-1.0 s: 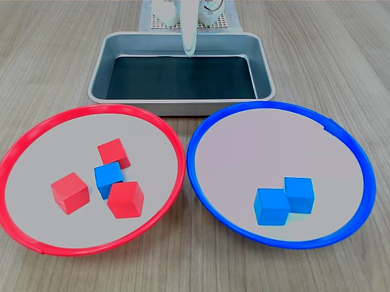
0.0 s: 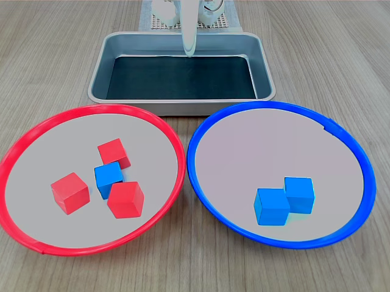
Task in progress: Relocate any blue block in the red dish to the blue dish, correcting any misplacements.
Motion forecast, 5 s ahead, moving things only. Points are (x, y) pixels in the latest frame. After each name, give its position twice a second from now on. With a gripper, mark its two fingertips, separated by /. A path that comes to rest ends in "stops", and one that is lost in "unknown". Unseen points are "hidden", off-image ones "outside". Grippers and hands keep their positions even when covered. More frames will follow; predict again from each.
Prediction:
white robot gripper: (189, 51)/(190, 56) (189, 51)/(190, 56) (189, 51)/(190, 56) outside (136, 77)/(149, 69) (99, 124)/(110, 122) (82, 128)/(104, 123) (70, 156)/(118, 160) (82, 168)/(136, 170) (93, 179)/(140, 177) (86, 184)/(132, 182)

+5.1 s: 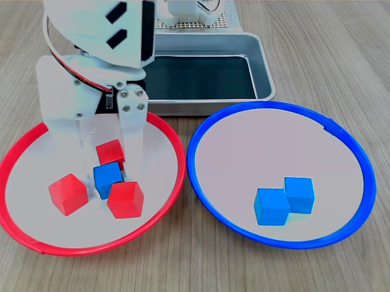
blue cube: (108, 180) (104, 180) (126, 134) (202, 126) (253, 143) (265, 165) (266, 174) stops
white robot gripper: (84, 185)/(130, 183) (87, 186)/(121, 183) (108, 139)/(146, 143) (184, 131)/(220, 136) (235, 145)/(271, 150) (239, 161)/(286, 167) (235, 117)/(270, 118) (199, 60)/(208, 62) (178, 46)/(179, 51) (181, 49)/(183, 54) (182, 52)/(184, 57)

